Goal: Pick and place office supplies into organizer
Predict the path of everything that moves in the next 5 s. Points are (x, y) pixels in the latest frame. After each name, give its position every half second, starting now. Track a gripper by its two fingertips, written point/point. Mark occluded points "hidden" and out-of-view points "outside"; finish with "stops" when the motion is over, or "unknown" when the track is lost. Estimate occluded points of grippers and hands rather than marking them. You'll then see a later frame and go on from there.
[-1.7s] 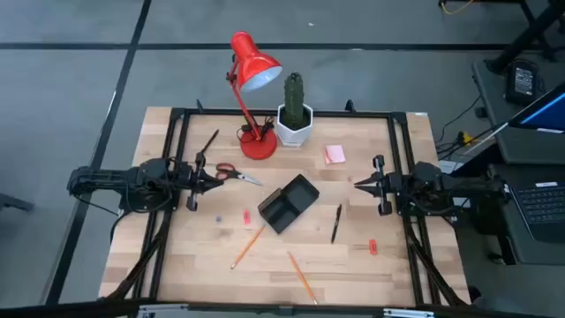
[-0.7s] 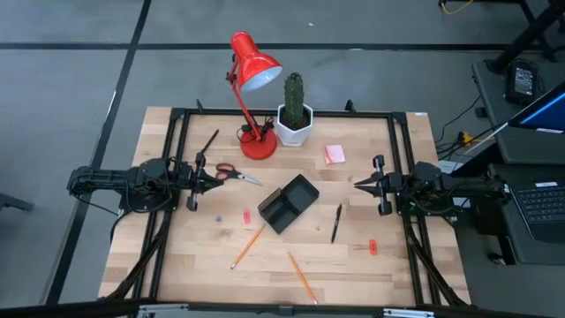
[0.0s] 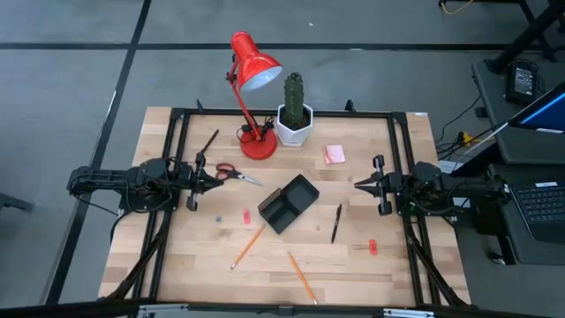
robot's left gripper: (224, 183)/(224, 184) (224, 183)/(224, 184) (224, 183)/(224, 184) (224, 183)/(224, 183) (224, 179)/(224, 180) (225, 181)/(225, 181) (227, 172)/(227, 173) (234, 163)/(234, 164) (239, 167)/(239, 167) stops
robot's right gripper: (355, 187)/(355, 185) (355, 187)/(355, 185) (355, 187)/(355, 185) (355, 187)/(355, 185) (355, 186)/(355, 184) (357, 176)/(357, 176) (350, 168)/(350, 167) (337, 164)/(337, 164) (338, 163)/(338, 162) (334, 158)/(335, 157) (333, 157)/(338, 152)

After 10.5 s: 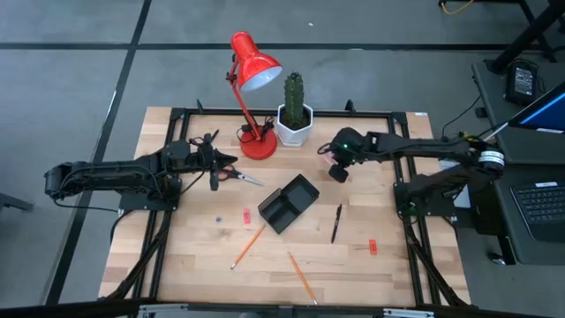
pink sticky note pad: (331, 156) (326, 153) (319, 163) (313, 182) (307, 193) (303, 192) stops
robot's right gripper: (332, 158)/(332, 158) (330, 162)/(330, 162) (325, 171)/(325, 171) (324, 188)/(324, 188) (317, 198)/(317, 198) (314, 193)/(314, 193) (312, 192)/(312, 192) (310, 195)/(310, 195) (310, 195)/(309, 194) (310, 195)/(306, 191) (303, 188)/(301, 184)

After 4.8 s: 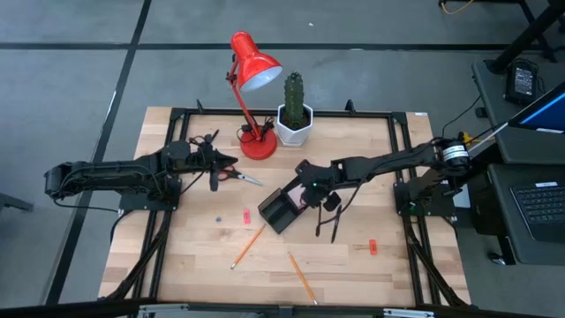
robot's left gripper: (238, 160)/(238, 161) (238, 162)/(238, 163) (239, 168)/(239, 168) (234, 154)/(234, 154) (229, 141)/(229, 142) (219, 139)/(220, 139) (213, 132)/(216, 135) (209, 134)/(215, 139) (209, 136)/(215, 140) (211, 138)/(217, 142) (212, 140)/(215, 142)
robot's right gripper: (305, 192)/(301, 186) (307, 187)/(307, 186) (308, 184)/(308, 183) (311, 173)/(311, 173) (312, 171)/(312, 170) stops

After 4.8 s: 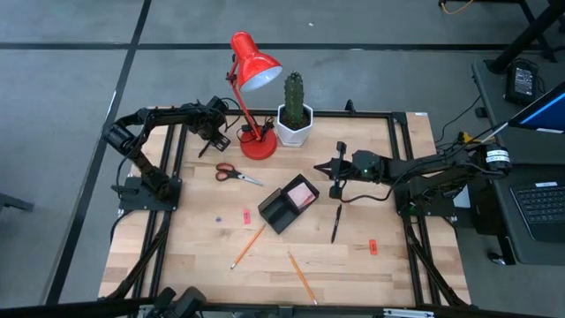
black pen: (208, 143) (209, 145) (210, 141) (217, 143) (234, 152) (252, 162) (263, 181) (271, 195) (277, 197) stops
robot's left gripper: (211, 138)/(216, 143) (214, 141)/(214, 142) (212, 138)/(213, 138) (223, 132)/(223, 133) (241, 143)/(242, 144) (256, 160)/(256, 161) (267, 178)/(267, 180) (274, 193)/(274, 195) (282, 193)/(282, 194) stops

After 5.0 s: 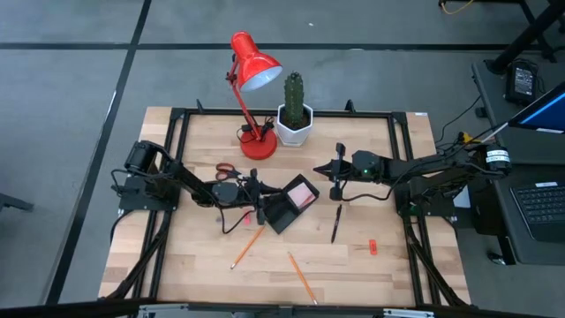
robot's left gripper: (283, 191)/(284, 195) (282, 187)/(283, 193) (270, 189)/(270, 191) (266, 188)/(266, 188) (267, 179)/(267, 180) (264, 186)/(264, 186) (251, 191)/(251, 191) stops
robot's right gripper: (314, 170)/(314, 170) (314, 170)/(314, 170) (314, 168)/(314, 167) (315, 168)/(315, 168) (325, 172)/(325, 172) (330, 200)/(330, 200) (341, 227)/(341, 227) (366, 240)/(366, 240) (370, 247)/(374, 245) (370, 251)/(380, 247) (368, 251)/(377, 248)

